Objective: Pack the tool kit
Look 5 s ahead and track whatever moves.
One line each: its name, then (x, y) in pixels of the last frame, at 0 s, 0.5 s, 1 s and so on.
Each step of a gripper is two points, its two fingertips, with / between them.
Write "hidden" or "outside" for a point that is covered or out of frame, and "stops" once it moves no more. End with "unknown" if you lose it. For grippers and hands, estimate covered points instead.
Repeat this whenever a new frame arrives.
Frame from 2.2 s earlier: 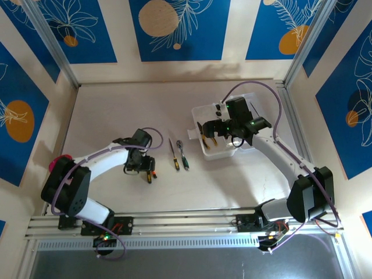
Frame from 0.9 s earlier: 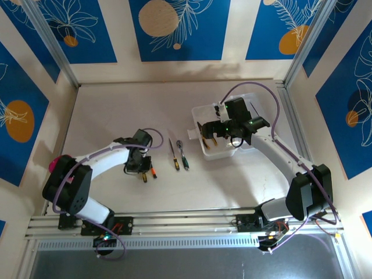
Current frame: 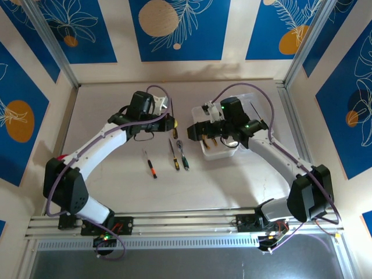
yellow and black handled file: (174, 120) (181, 115) (181, 112) (206, 113) (231, 115) (256, 117) stops
robot's left gripper: (175, 124)/(175, 124) (182, 120)/(183, 120) (182, 118)/(185, 118) (143, 119)/(161, 118) (138, 135)/(157, 135) (139, 137)/(157, 136) (140, 137)/(158, 136) (140, 140)/(158, 140) (140, 143)/(159, 142) (141, 145)/(159, 145) (149, 145)/(167, 146)
robot's right gripper: (188, 133)/(202, 128) (178, 130)/(187, 127) (182, 128)/(182, 128) (232, 118)/(233, 118) (256, 123)/(258, 123) (258, 123)/(261, 123) (259, 124)/(265, 123) (239, 120)/(262, 116) (196, 129)/(214, 124) (180, 138)/(193, 134) (179, 137)/(193, 133)

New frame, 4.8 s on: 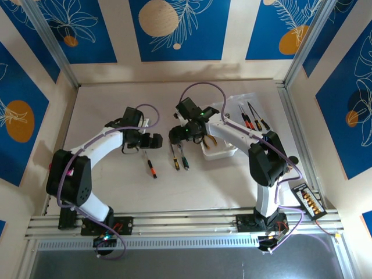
green handled ratchet: (183, 155) (183, 155) (183, 155) (183, 155) (183, 155) (183, 155) (183, 155) (181, 154) (176, 153) (168, 154) (167, 151)
yellow and black handled file: (174, 155) (174, 155) (176, 154) (178, 153) (178, 153) (178, 153) (179, 153) (178, 153) (174, 152) (167, 152) (165, 152)
robot's left gripper: (142, 145)/(160, 145) (162, 142)/(180, 144) (171, 142)/(187, 146) (171, 142)/(185, 146) (174, 138)/(185, 142) (175, 145)/(185, 148) (178, 144)/(186, 147) (181, 144)/(186, 146) (180, 145)/(182, 146) (172, 146)/(174, 146) (171, 141)/(173, 142)
robot's right gripper: (175, 140)/(188, 136) (193, 127)/(209, 124) (204, 130)/(220, 127) (206, 131)/(222, 128) stops

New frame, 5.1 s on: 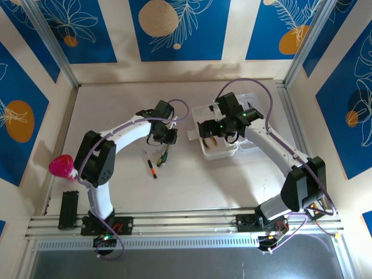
green handled ratchet: (167, 151) (179, 133) (179, 129) (178, 126) (180, 126) (197, 125) (214, 124) (222, 125) (225, 124) stops
robot's left gripper: (172, 141)/(173, 141) (183, 123)/(184, 123) (180, 115)/(181, 115) (179, 114)/(180, 113) (178, 114)/(180, 114) (162, 115)/(177, 112) (150, 124)/(167, 123) stops
robot's right gripper: (204, 133)/(219, 130) (180, 133)/(196, 130) (176, 133)/(188, 132) (175, 134)/(179, 133) (177, 134)/(179, 134) (192, 133)/(194, 132) (220, 131)/(222, 131) (222, 130)/(224, 130) (230, 126)/(232, 126) (234, 126)/(235, 125) (228, 128)/(230, 127)

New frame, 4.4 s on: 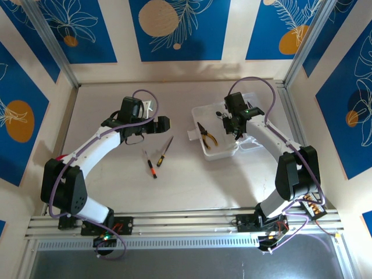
robot's left gripper: (151, 126)/(168, 124) (151, 126)/(168, 124) (151, 126)/(168, 125) (151, 127)/(168, 125) (151, 127)/(168, 125) (150, 128)/(168, 126) (147, 137)/(165, 136) (139, 155)/(155, 155) (143, 161)/(152, 161) (147, 161)/(148, 161) (149, 161)/(149, 161)
robot's right gripper: (234, 126)/(235, 125) (230, 127)/(231, 126) (226, 126)/(228, 125) (229, 122)/(231, 121) (230, 123)/(232, 123) (227, 128)/(229, 127) (226, 127)/(231, 126) (216, 128)/(235, 122) (212, 129)/(231, 124) stops

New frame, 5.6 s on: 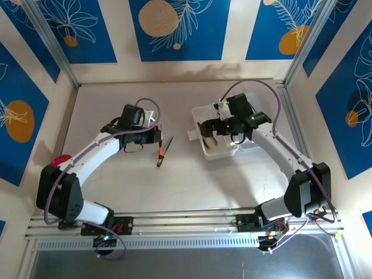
orange and black screwdriver: (160, 142) (169, 135) (177, 129) (178, 128) (180, 127) (195, 123) (234, 114) (242, 118) stops
robot's left gripper: (161, 137)/(161, 137) (173, 125)/(173, 125) (178, 123)/(178, 123) (179, 122)/(179, 122) (180, 121)/(180, 121) (163, 120)/(177, 119) (139, 131)/(158, 131) (139, 139)/(157, 139) (139, 140)/(157, 139) (144, 147)/(161, 149) (156, 159)/(163, 161)
robot's right gripper: (203, 130)/(222, 127) (195, 130)/(210, 127) (188, 130)/(201, 128) (180, 137)/(190, 135) (177, 136)/(178, 136) (189, 131)/(190, 131) (239, 115)/(240, 115) (244, 120)/(244, 119) (243, 123)/(248, 121) (235, 121)/(254, 115) (225, 124)/(246, 118)

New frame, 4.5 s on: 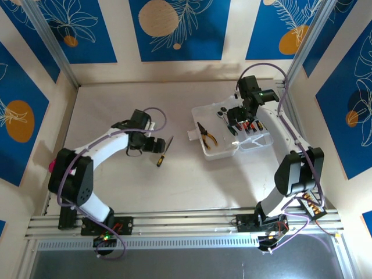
yellow and black handled file: (165, 152) (163, 151) (161, 150) (180, 132) (200, 118) (222, 115) (244, 113) (257, 113) (256, 115) stops
robot's left gripper: (143, 147)/(161, 149) (155, 159)/(163, 161) (158, 160)/(158, 160) (175, 139)/(175, 139) (194, 131)/(194, 131) (195, 129)/(195, 129) (171, 127)/(185, 128) (142, 134)/(161, 135) (141, 138)/(160, 139) stops
robot's right gripper: (235, 121)/(255, 116) (225, 124)/(247, 118) (225, 125)/(246, 119) (211, 121)/(230, 120) (193, 116)/(202, 118) (195, 115)/(195, 115) (234, 109)/(234, 109) (264, 112)/(264, 112) (265, 110)/(265, 110) (262, 112)/(262, 112) (260, 113)/(260, 113)

